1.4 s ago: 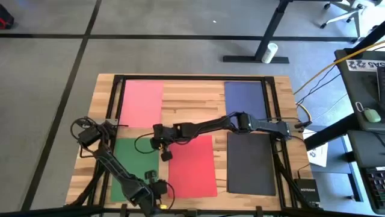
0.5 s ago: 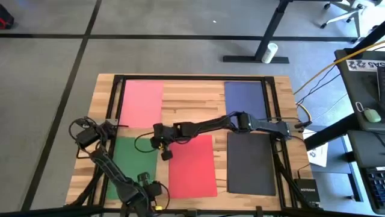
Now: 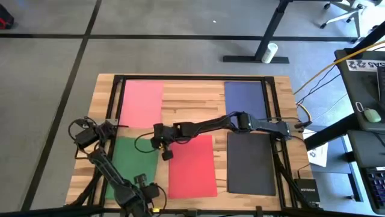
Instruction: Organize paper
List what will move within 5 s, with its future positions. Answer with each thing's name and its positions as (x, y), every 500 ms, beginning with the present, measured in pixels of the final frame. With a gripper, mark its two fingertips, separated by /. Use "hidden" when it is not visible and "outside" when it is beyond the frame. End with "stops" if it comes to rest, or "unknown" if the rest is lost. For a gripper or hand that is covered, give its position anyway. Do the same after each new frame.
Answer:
left gripper: (147, 192)/(145, 194) (147, 194)/(145, 195) (146, 195)/(144, 197) (146, 195)/(144, 197) (146, 195)/(144, 197) (146, 196)/(145, 197) (149, 198)/(147, 200) (151, 207)/(150, 209) (153, 205)/(152, 207) (169, 203)/(168, 204) (186, 201)/(184, 202)
right gripper: (155, 145)/(155, 143) (156, 145)/(156, 143) (157, 145)/(156, 143) (157, 145)/(156, 143) (156, 144)/(155, 142) (156, 144)/(156, 142) (160, 145)/(159, 143) (180, 167)/(179, 165) (215, 164)/(214, 162) (224, 168)/(223, 166) (232, 171)/(232, 170)

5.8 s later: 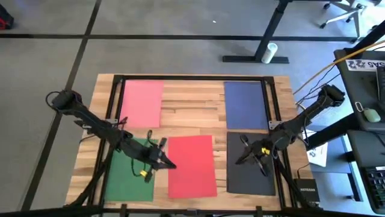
left gripper: (177, 166)/(176, 168) (164, 150)/(164, 151) (154, 136)/(154, 137) (152, 129)/(152, 130) (153, 127)/(153, 128) (153, 131)/(153, 132) (148, 129)/(148, 130) (148, 127)/(148, 128) (148, 125)/(148, 127) stops
right gripper: (236, 164)/(235, 163) (240, 145)/(240, 144) (243, 130)/(243, 129) (240, 134)/(240, 133) (237, 135)/(237, 134) (237, 139)/(237, 138) (239, 137)/(239, 136) (239, 133)/(239, 132) (239, 132)/(239, 131) stops

